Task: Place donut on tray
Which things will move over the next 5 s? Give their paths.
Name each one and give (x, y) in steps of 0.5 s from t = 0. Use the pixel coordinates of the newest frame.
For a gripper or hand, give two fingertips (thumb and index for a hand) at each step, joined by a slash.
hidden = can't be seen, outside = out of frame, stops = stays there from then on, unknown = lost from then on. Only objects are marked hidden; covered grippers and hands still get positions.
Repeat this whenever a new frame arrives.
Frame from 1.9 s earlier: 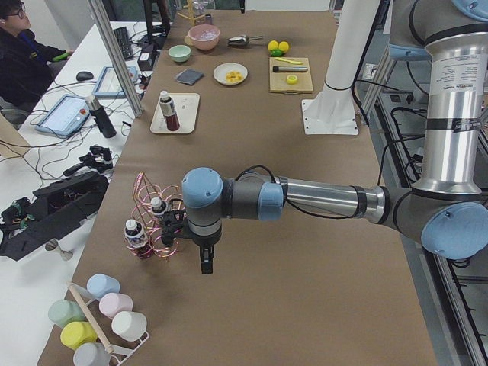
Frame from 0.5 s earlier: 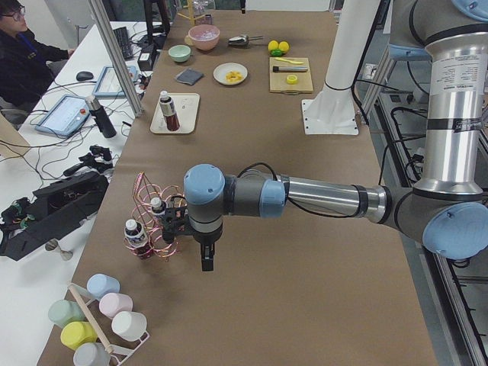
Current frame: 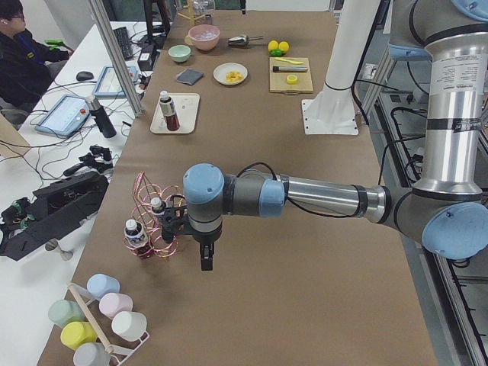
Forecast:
white plate with yellow donut: (230, 74) (230, 74) (230, 74) (230, 74) (230, 74) (230, 74) (230, 74) (230, 75) (227, 74) (220, 70) (211, 68)
right gripper: (244, 14)/(244, 12) (243, 14)/(243, 12) (242, 18)/(242, 16) (240, 27)/(240, 24) (236, 43)/(236, 41) (232, 60)/(232, 57) (231, 63)/(231, 60) (230, 64)/(230, 62) (227, 65)/(227, 62) (220, 61)/(220, 59) (212, 59)/(212, 57)

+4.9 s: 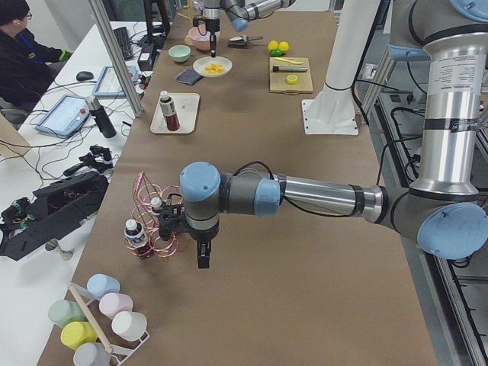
white plate with yellow donut: (213, 66) (201, 78) (188, 91) (186, 97) (183, 98) (181, 99) stops
right gripper: (213, 58)/(213, 56) (202, 68)/(202, 66) (191, 79)/(190, 76) (190, 83)/(189, 81) (188, 83)/(187, 81) (185, 83)/(183, 81) (183, 82)/(181, 79) (183, 76)/(185, 72) (184, 70)/(188, 65) (192, 57)/(197, 53) (210, 37)/(213, 35)
hand on the right: (68, 53)/(72, 54) (68, 53)/(72, 54) (68, 53)/(72, 54) (68, 53)/(72, 54) (64, 54)/(70, 56) (60, 57)/(67, 59) (56, 59)/(65, 62) stops

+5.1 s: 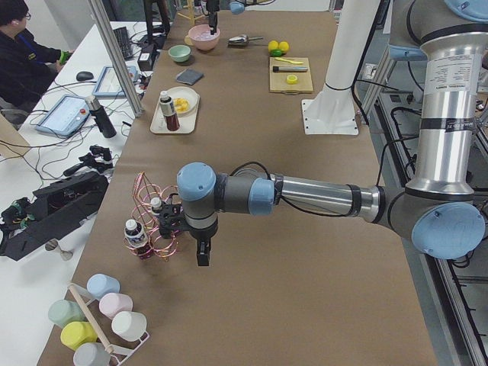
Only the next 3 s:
right gripper: (212, 34)/(215, 32) (223, 23)/(225, 21) (234, 11)/(236, 9) outside outside outside (249, 7)/(249, 5)

